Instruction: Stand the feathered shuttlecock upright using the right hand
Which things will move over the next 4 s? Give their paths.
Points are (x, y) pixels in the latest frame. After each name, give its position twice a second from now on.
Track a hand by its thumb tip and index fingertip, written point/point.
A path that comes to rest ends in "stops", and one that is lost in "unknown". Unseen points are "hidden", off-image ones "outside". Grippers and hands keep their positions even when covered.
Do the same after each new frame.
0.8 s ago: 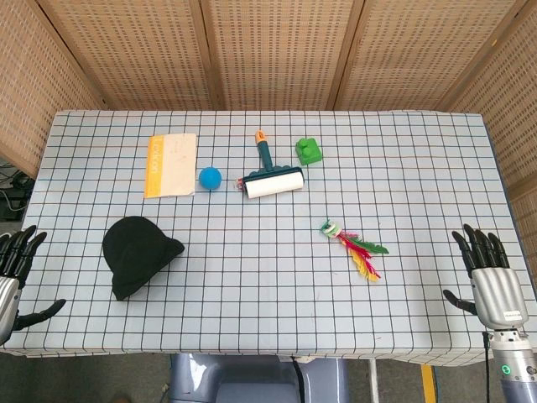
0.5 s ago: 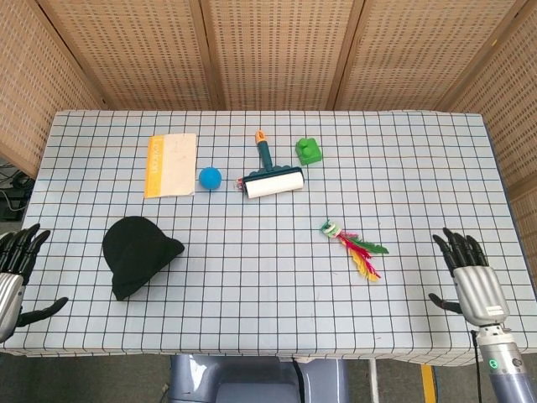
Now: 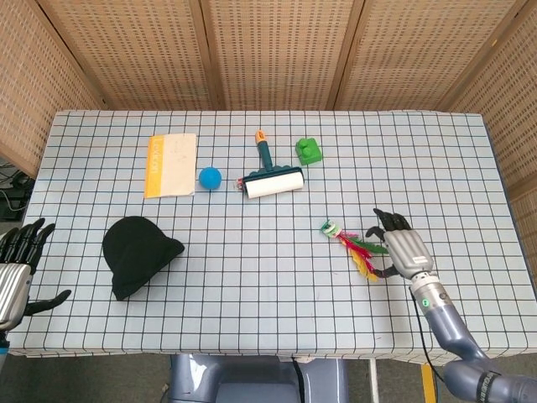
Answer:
feathered shuttlecock: (354, 248) (354, 248) (354, 248) (354, 248) (353, 243) (346, 233) (346, 230) (336, 229) (335, 229)
right robot hand: (372, 271)/(367, 235) (356, 257)/(353, 236) (354, 253)/(352, 240) (361, 254)/(358, 243) (361, 245)/(357, 237) (352, 230)/(347, 220) (347, 217)/(341, 205) (343, 228)/(338, 216) (340, 253)/(328, 211)

